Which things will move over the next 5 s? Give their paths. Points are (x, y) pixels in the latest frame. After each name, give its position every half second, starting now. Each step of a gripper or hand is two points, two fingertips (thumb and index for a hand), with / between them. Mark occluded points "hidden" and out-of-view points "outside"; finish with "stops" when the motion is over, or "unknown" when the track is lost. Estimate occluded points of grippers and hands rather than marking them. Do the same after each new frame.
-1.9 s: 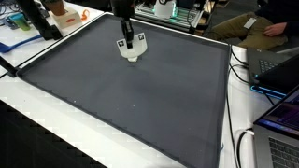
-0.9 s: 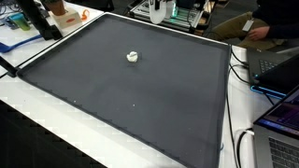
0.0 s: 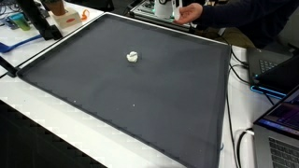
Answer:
white plastic scraper: (177, 7) (227, 8) (246, 17) (263, 27) (269, 30) stops
hand on the right: (180, 10)/(174, 21) (230, 13)/(224, 18) (248, 21)/(243, 25) (264, 29)/(261, 31) (269, 32)/(267, 34) stops
gripper: (176, 7)/(177, 6) (156, 2)/(167, 1) outside/(170, 0) outside/(167, 2) (133, 7)/(152, 14) (125, 19)/(143, 24) (123, 20)/(140, 25) (121, 25)/(138, 31) (123, 27)/(141, 33) (119, 25)/(137, 31) (114, 23)/(133, 29)

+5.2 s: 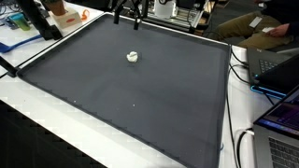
gripper: (117, 25)/(136, 30) (127, 33)/(145, 37) (128, 38)/(147, 42) (125, 37)/(143, 42) (123, 35)/(140, 39) (106, 24)/(120, 27) (106, 24)/(121, 27) (110, 25)/(126, 28) (114, 25)/(130, 27) (111, 19)/(126, 21) (106, 24)/(121, 26)

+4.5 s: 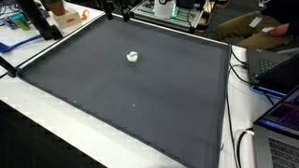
white plastic scraper: (269, 30) (269, 30) (269, 30) (269, 30) (269, 30) (269, 30) (269, 30) (269, 30) (269, 30) (267, 30) (258, 29)
hand on the right: (268, 32)/(265, 34) (268, 32)/(265, 34) (268, 32)/(265, 34) (268, 32)/(265, 34) (268, 32)/(265, 34) (268, 32)/(265, 34) (268, 32)/(265, 34) (268, 32)/(265, 34) (268, 32)/(265, 34) (266, 32)/(263, 34) (257, 33)/(254, 35)
hand on the left: outside outside (257, 2)/(252, 6) (256, 3)/(252, 8) (256, 6)/(251, 12) (255, 5)/(250, 11) (254, 2)/(251, 6) (252, 4)/(248, 10) outside outside outside
gripper: (111, 20)/(127, 21) (106, 23)/(121, 26) (104, 29)/(119, 33) (106, 32)/(122, 36) (106, 38)/(123, 44) (105, 44)/(122, 50) (108, 45)/(125, 51) (115, 47)/(131, 53) (115, 49)/(131, 55) (115, 44)/(132, 52) (127, 35)/(149, 41)

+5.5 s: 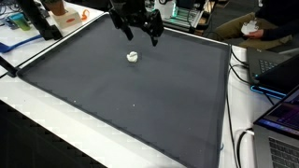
white plastic scraper: (250, 28) (242, 33) (241, 31) (234, 17) (205, 19) (179, 26) (166, 24) (163, 21) (162, 20) (161, 20) (158, 20)
hand on the right: (249, 33)/(244, 36) (241, 40)/(236, 42) (240, 37)/(234, 40) (235, 22)/(232, 27) (208, 22)/(204, 28) (183, 30)/(178, 39) (172, 29)/(165, 39) (172, 27)/(166, 36) (242, 32)/(240, 37) (263, 32)/(262, 36) (264, 33)/(263, 36)
gripper: (131, 39)/(154, 44) (132, 37)/(153, 44) (146, 26)/(163, 36) (147, 21)/(165, 26) (148, 20)/(166, 25) (158, 21)/(177, 24) (161, 21)/(170, 22) (162, 21)/(162, 21) (161, 20)/(162, 20) (161, 20)/(161, 21) (157, 21)/(157, 22)

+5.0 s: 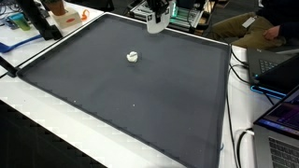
white plastic scraper: (158, 20) (143, 20) (137, 23) (133, 31) (131, 41) (132, 45) (134, 46) (136, 47) (139, 47) (137, 46) (134, 44)
hand on the left: outside outside outside (251, 1)/(247, 3) (251, 2)/(246, 5) (251, 3)/(247, 7) (252, 4)/(248, 8) (249, 4)/(244, 8) (237, 2)/(232, 7) outside outside
gripper: (157, 21)/(157, 22) (142, 21)/(142, 22) (137, 23)/(137, 23) (132, 31)/(132, 32) (129, 42)/(129, 42) (130, 45)/(130, 46) (133, 46)/(133, 46) (135, 47)/(135, 48) (139, 47)/(139, 48) (138, 45)/(138, 46) (134, 44)/(134, 44)

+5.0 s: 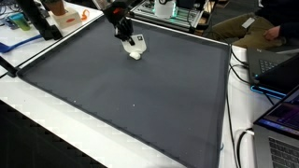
white plastic scraper: (134, 44) (130, 35) (135, 32) (148, 20) (160, 7) (162, 8) (172, 9) (235, 22) (261, 28) (266, 27) (268, 27)
hand on the right: (265, 33)/(264, 36) (265, 33)/(264, 36) (265, 33)/(264, 36) (245, 24)/(244, 28) (226, 16)/(223, 20) (184, 11)/(176, 18) (177, 15)/(174, 21) (237, 25)/(237, 29) (262, 27)/(262, 31) (267, 27)/(268, 30) (268, 27)/(269, 31)
gripper: (134, 44)/(134, 44) (130, 35)/(129, 36) (136, 32)/(136, 33) (150, 19)/(150, 20) (159, 7)/(160, 7) (159, 9)/(160, 9) (162, 3)/(166, 4) outside/(166, 1) outside/(167, 0) (138, 7)/(155, 11) (132, 21)/(146, 25)

